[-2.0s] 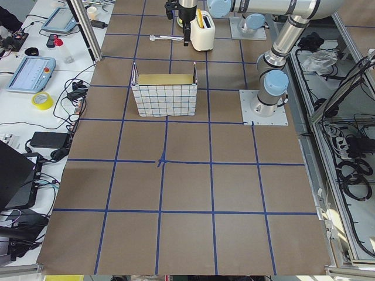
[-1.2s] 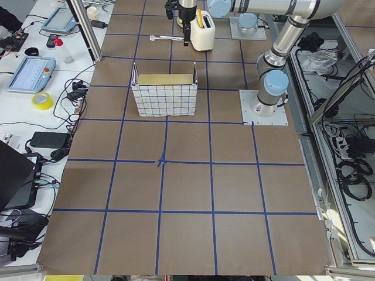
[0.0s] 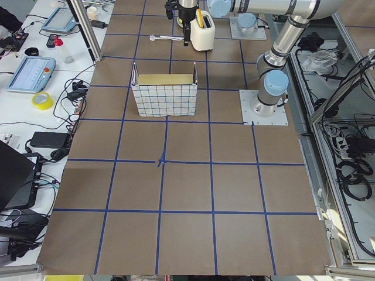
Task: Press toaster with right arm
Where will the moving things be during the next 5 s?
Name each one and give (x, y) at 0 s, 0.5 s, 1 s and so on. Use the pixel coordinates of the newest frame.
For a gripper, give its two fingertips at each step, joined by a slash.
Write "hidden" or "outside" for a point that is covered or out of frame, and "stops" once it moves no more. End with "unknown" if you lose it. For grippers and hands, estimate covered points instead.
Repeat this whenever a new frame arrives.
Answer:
right gripper: (199, 12)/(199, 12) (199, 13)/(199, 13) (200, 15)/(200, 15) (200, 17)/(200, 17) (200, 19)/(200, 19) (200, 20)/(200, 20) (200, 21)/(200, 21) (200, 22)/(200, 22) outside outside outside

